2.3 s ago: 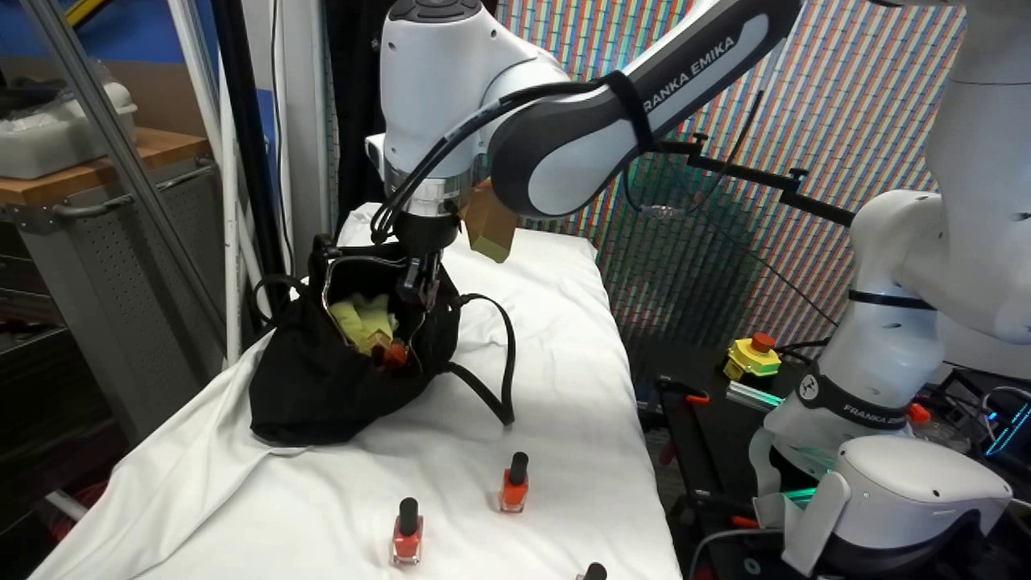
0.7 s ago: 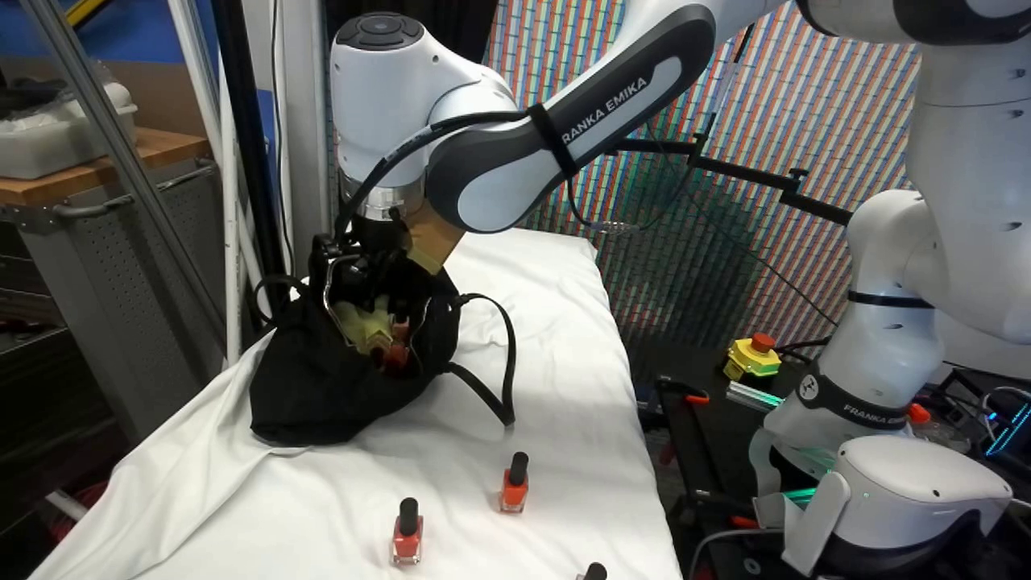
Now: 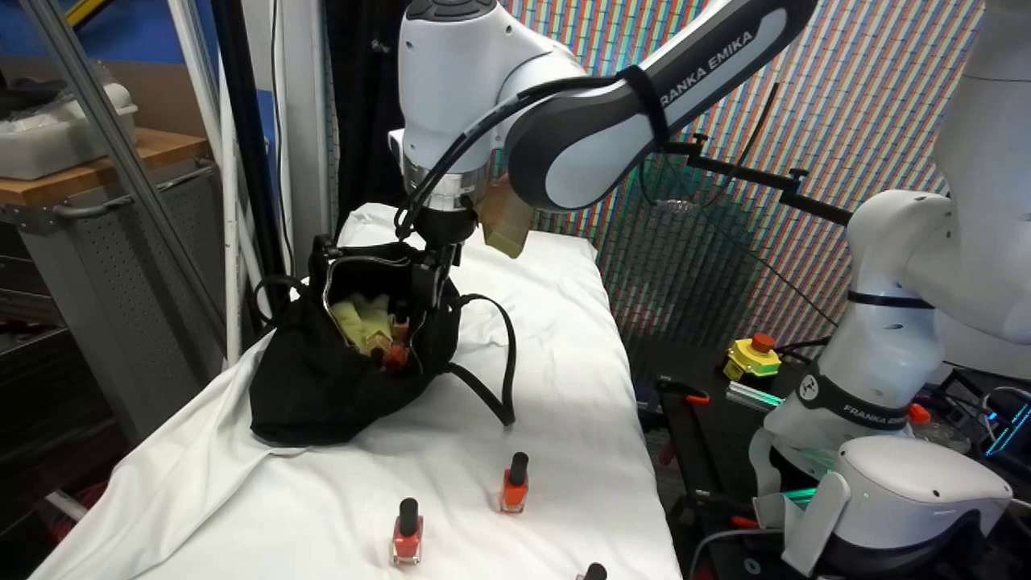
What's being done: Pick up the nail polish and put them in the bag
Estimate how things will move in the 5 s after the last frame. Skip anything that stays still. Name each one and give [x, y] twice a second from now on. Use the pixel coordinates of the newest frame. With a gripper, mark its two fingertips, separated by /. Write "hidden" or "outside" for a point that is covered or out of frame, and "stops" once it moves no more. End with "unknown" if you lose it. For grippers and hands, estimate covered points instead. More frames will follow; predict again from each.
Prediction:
gripper: [450, 263]/[430, 307] [504, 268]/[496, 317] [546, 296]/[553, 349] [569, 323]/[582, 379] [581, 347]/[596, 406] [583, 366]/[600, 428] [576, 399]/[593, 468] [564, 425]/[580, 497] [549, 443]/[568, 517] [525, 437]/[545, 509] [503, 435]/[520, 501]

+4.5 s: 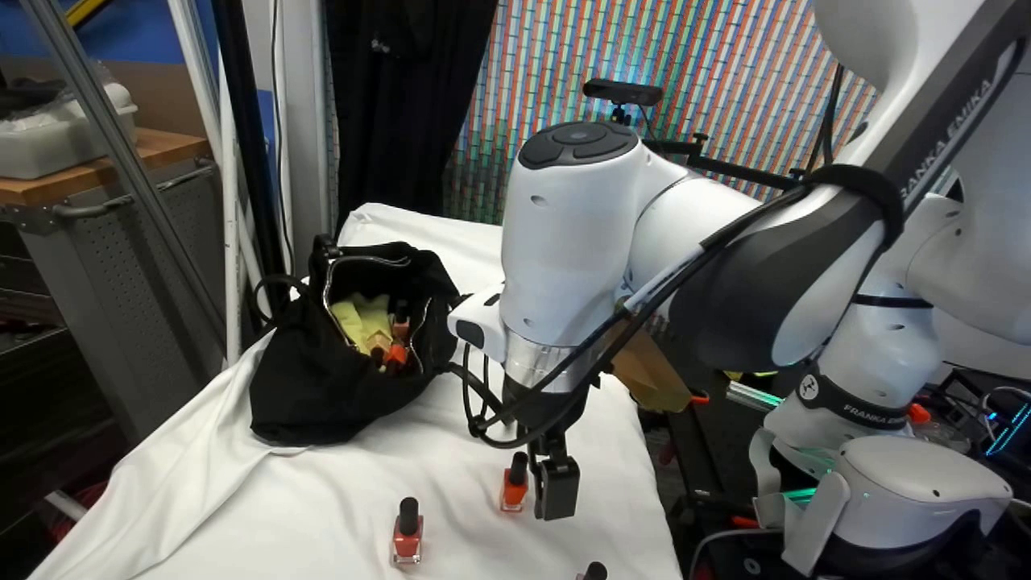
gripper: [523, 437]/[543, 509] [501, 434]/[518, 500] [488, 435]/[504, 497] [488, 440]/[506, 502] [489, 448]/[509, 510] [489, 454]/[509, 517] [485, 457]/[509, 523] [490, 445]/[515, 512] [504, 443]/[530, 510] [514, 452]/[543, 520] [514, 458]/[538, 527]

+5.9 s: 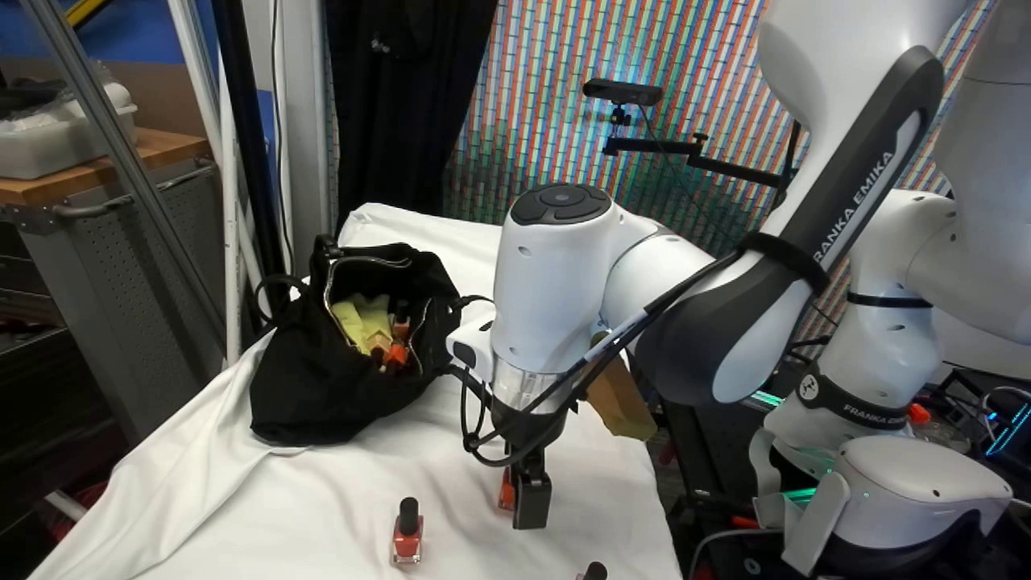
orange-red nail polish bottle: [514, 485] [514, 485] [514, 485] [514, 485] [514, 485] [514, 482] [528, 453] [499, 383] [462, 306] [419, 295] [407, 313]
gripper: [511, 454]/[522, 522] [508, 450]/[514, 516] [508, 451]/[514, 517] [507, 450]/[512, 516] [506, 462]/[507, 508] [506, 472]/[506, 500] [523, 450]/[523, 477] [509, 376]/[507, 400] [460, 307]/[453, 327] [420, 295]/[408, 313] [399, 300]/[383, 318]

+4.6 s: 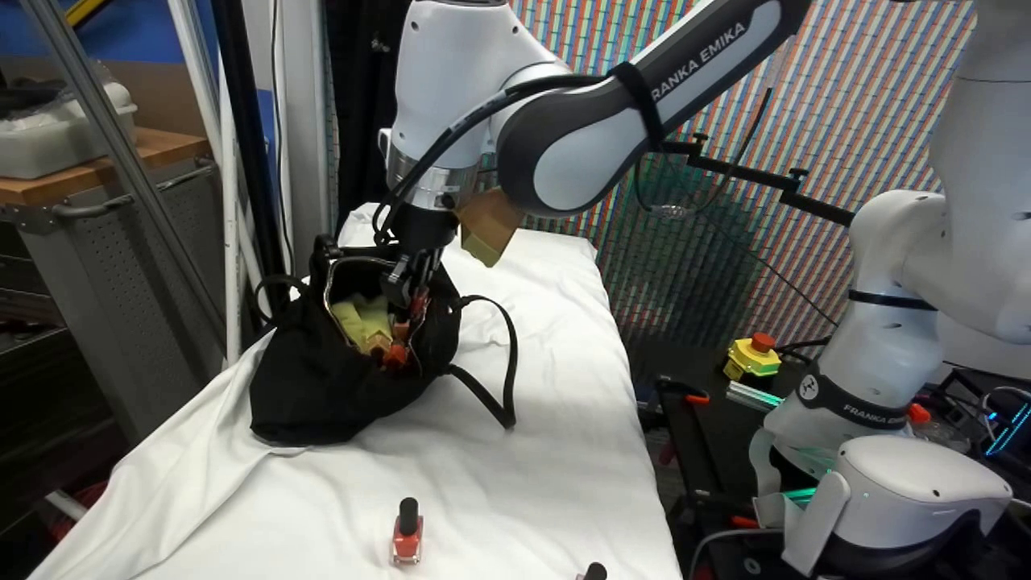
orange-red nail polish bottle: [411, 293] [406, 318] [403, 340] stops
gripper: [415, 297]/[402, 314] [398, 297]/[379, 319] [408, 285]/[375, 322] [449, 281]/[427, 322] [503, 297]/[492, 345] [549, 367]/[551, 431] [587, 434]/[605, 516] [621, 508]/outside [611, 546]/outside [593, 553]/outside [579, 553]/outside

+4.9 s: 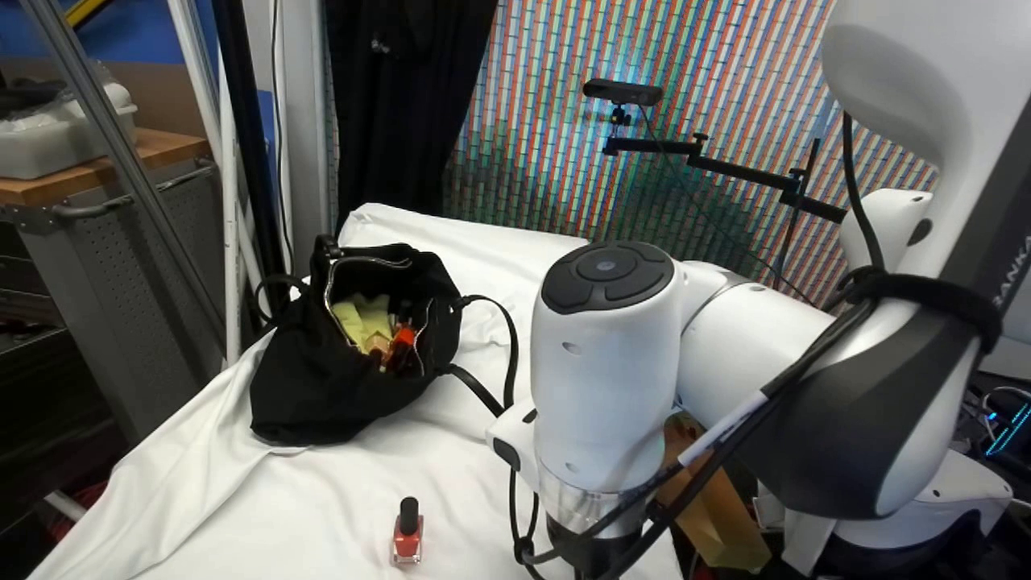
mauve nail polish bottle: hidden hidden hidden hidden hidden [565, 543] [517, 441] [457, 346] [408, 311] [367, 293] [383, 339]
gripper: [579, 553]/outside [582, 559]/outside [579, 558]/outside [578, 577]/outside outside [563, 541]/outside [517, 427]/[515, 457] [459, 332]/[450, 354] [415, 298]/[401, 316] [387, 294]/[370, 311] [382, 288]/[355, 310]

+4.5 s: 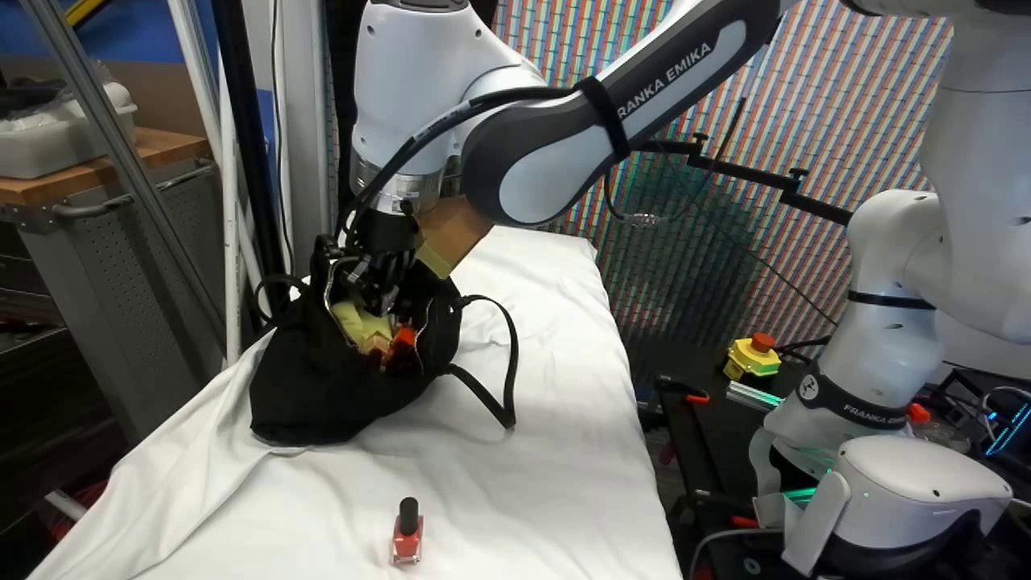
mauve nail polish bottle: [366, 290] [382, 336] [391, 364] [391, 364] [391, 364] [391, 364] [391, 364] hidden hidden hidden hidden
gripper: [388, 294]/[371, 311] [381, 289]/[356, 310] [391, 282]/[350, 319] [428, 281]/[398, 324] [473, 301]/[454, 353] [494, 360]/[483, 428] [499, 424]/[496, 510] [469, 477]/[464, 575] [426, 482]/[412, 578] [405, 472]/[387, 561] [407, 475]/[392, 562]

